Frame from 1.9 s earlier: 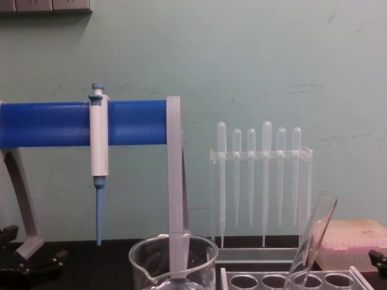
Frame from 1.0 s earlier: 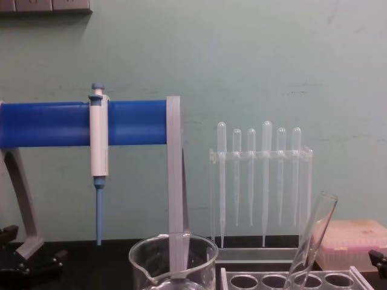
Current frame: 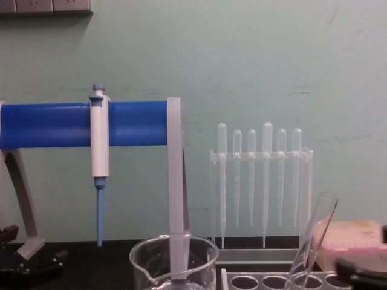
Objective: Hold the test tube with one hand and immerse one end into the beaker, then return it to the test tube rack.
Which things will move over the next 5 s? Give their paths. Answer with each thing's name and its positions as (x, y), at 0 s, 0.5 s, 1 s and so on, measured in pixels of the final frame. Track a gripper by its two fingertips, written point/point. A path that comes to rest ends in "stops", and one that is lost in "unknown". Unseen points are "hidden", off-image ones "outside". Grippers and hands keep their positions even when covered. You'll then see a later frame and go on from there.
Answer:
glass test tube: (300, 269) (300, 269) (300, 269) (300, 264) (298, 233) (288, 193) (289, 187) stops
robot's right gripper: (352, 266)/outside (279, 246)/(326, 217) (281, 230)/(319, 220) (294, 227)/(308, 223) (289, 187)/(301, 183) (272, 147)/(281, 143) (274, 139)/(283, 136) stops

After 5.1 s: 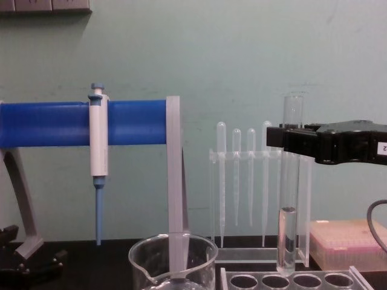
glass test tube: (290, 186) (290, 186) (290, 186) (290, 186) (290, 186) (290, 186) (278, 176) (247, 151) (192, 143) (175, 192) (174, 239)
robot's right gripper: (273, 138)/(282, 135) (273, 138)/(283, 135) (273, 138)/(282, 135) (273, 138)/(282, 135) (273, 138)/(282, 135) (273, 138)/(282, 135) (271, 139)/(281, 135) (228, 102)/(238, 99) (175, 97)/(186, 95) (157, 145)/(168, 141) (155, 196)/(165, 191)

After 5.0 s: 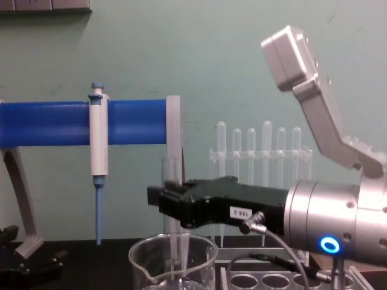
glass test tube: (174, 239) (173, 253) stops
robot's right gripper: (155, 196)/(165, 191) (155, 213)/(165, 207) stops

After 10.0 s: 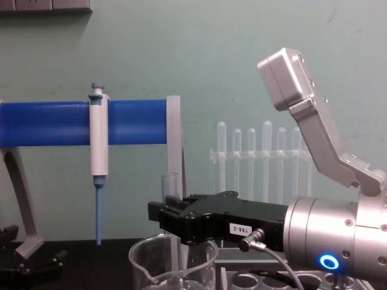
glass test tube: (173, 254) (173, 254) (174, 210) (223, 170) (266, 147) (281, 187) (281, 204) (283, 222) (283, 247) (283, 259) (276, 261)
robot's right gripper: (155, 211)/(166, 205) (155, 211)/(166, 205) (154, 164)/(165, 159) (178, 76)/(190, 73) (258, 103)/(270, 99) (264, 141)/(275, 138) (264, 158)/(275, 154) (266, 174)/(277, 170) (263, 205)/(274, 200) (264, 219)/(274, 213) (260, 229)/(283, 217)

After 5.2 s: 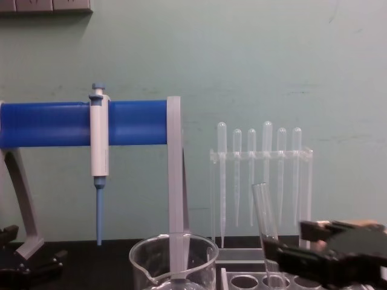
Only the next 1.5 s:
robot's right gripper: (269, 249)/(301, 231) (380, 257)/outside outside (379, 278)/outside

